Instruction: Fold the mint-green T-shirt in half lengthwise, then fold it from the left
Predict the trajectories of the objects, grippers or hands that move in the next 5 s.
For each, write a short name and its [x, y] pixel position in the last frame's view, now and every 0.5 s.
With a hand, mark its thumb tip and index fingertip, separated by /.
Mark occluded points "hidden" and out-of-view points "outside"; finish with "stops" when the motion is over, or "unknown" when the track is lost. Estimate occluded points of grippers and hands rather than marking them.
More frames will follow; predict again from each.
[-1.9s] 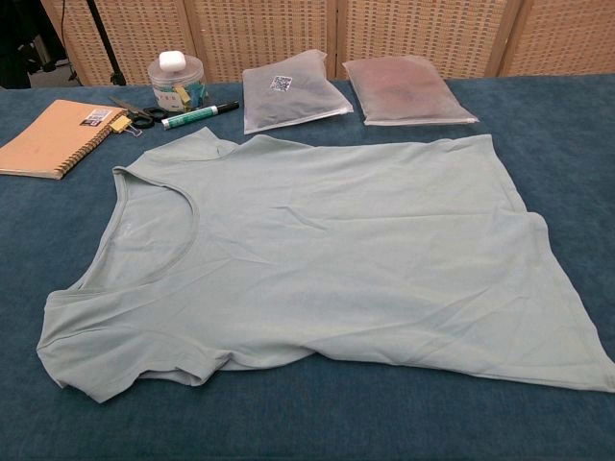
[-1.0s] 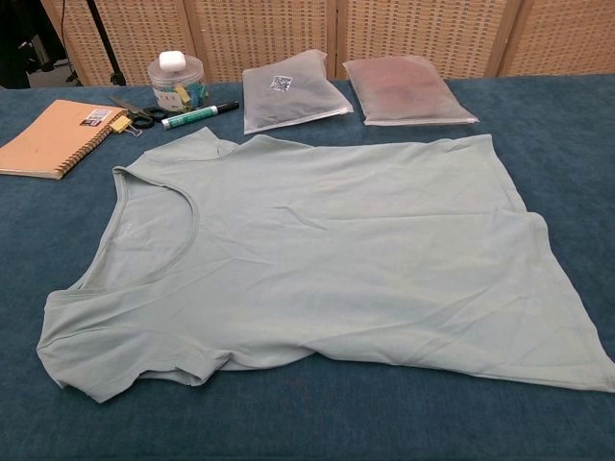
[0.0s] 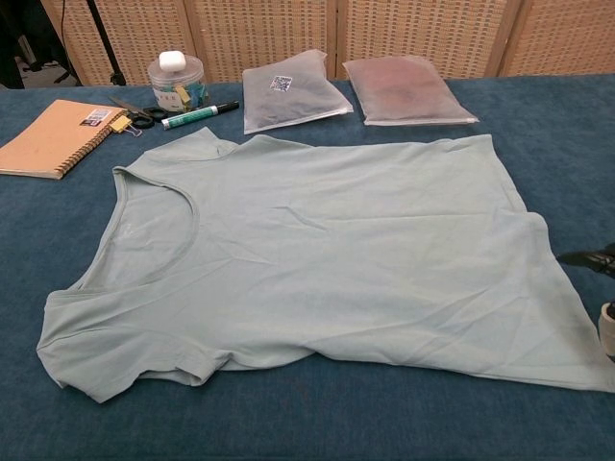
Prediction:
left robot hand: outside outside outside outside outside outside [27, 396]/[51, 353] [47, 393]/[69, 352] [74, 392]/[96, 354] [78, 372]/[106, 352] [72, 364]/[88, 353]
right robot hand: [613, 389]/[612, 355] [613, 389]/[594, 362] [609, 388]/[577, 367] [606, 375]/[585, 363] [603, 360]/[588, 353] [605, 347]/[592, 340] [608, 338]/[597, 329] [610, 333]/[599, 324] stops

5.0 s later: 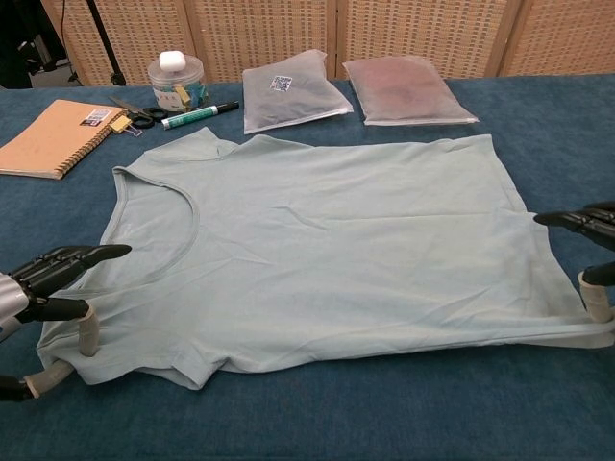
mint-green T-shirt: [314, 259] [314, 268] [314, 294] [311, 346] [309, 346] [310, 299] [297, 274] [289, 257] [286, 249] stops
left robot hand: [72, 364]/[88, 353] [52, 380]/[69, 367] [24, 418]/[34, 405] [0, 459]/[0, 459] [0, 447]/[0, 430] [38, 263]/[58, 255] [86, 204]/[101, 196] [104, 177]/[115, 170] [102, 177]/[112, 169] [105, 180]/[114, 172] [111, 181]/[120, 173]
right robot hand: [613, 329]/[603, 322] [613, 365]/[605, 357] [613, 416]/[610, 409] [613, 459]/[613, 459] [613, 456]/[613, 447] [613, 283]/[604, 276] [531, 235]/[519, 228] [496, 206]/[485, 199] [499, 200]/[490, 192] [498, 197]/[490, 189] [506, 196]/[475, 162]

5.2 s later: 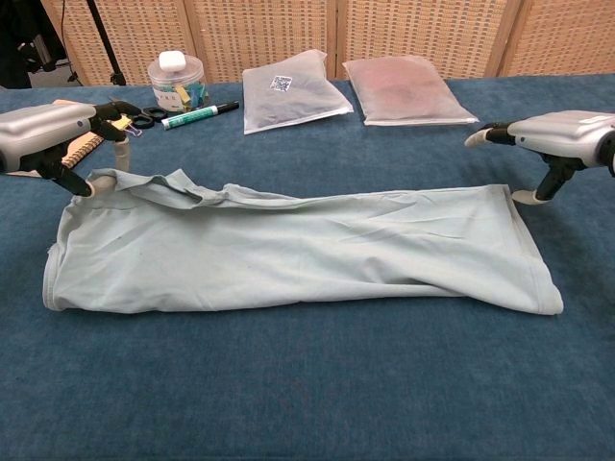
left robot hand: [114, 181]/[122, 173] [116, 180]/[124, 172] [117, 186]/[134, 158] [107, 189]/[135, 138] [75, 197]/[112, 152] [43, 230]/[87, 206] [58, 242]/[97, 222] [68, 245]/[101, 227] [80, 241]/[105, 229] [89, 237]/[109, 227] [93, 229]/[111, 221]
right robot hand: [513, 196]/[466, 144] [574, 174]/[522, 103] outside outside outside outside outside outside outside outside outside

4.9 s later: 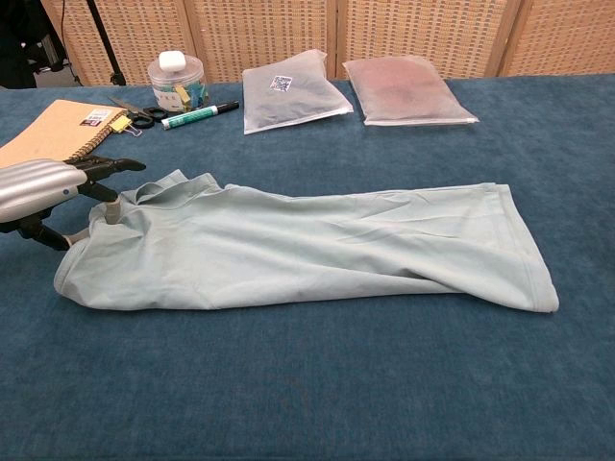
mint-green T-shirt: [297, 247] [295, 246] [251, 241] [125, 230] [96, 234] [133, 225] [176, 229] [196, 233] [205, 235] stops
left robot hand: [95, 231]/[112, 223] [86, 218]/[103, 213] [25, 203]/[46, 201] outside outside [0, 120]/[18, 109] [129, 144]/[152, 137] [221, 170]/[241, 167] [260, 191]/[278, 187] [270, 205]/[332, 144] [229, 167]/[289, 89]

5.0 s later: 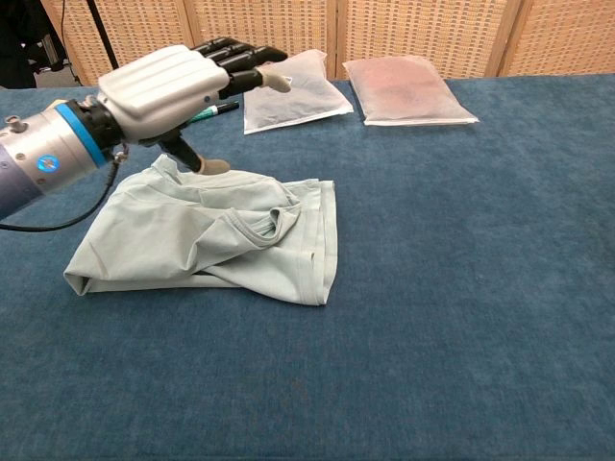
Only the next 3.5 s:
left robot hand: [229, 167]/[289, 89] [189, 222]/[253, 152] [232, 227]/[300, 164] [269, 245]/[340, 179] [258, 238]/[324, 167] [213, 209]/[269, 119] [116, 190]/[152, 100] [0, 182]/[4, 95]

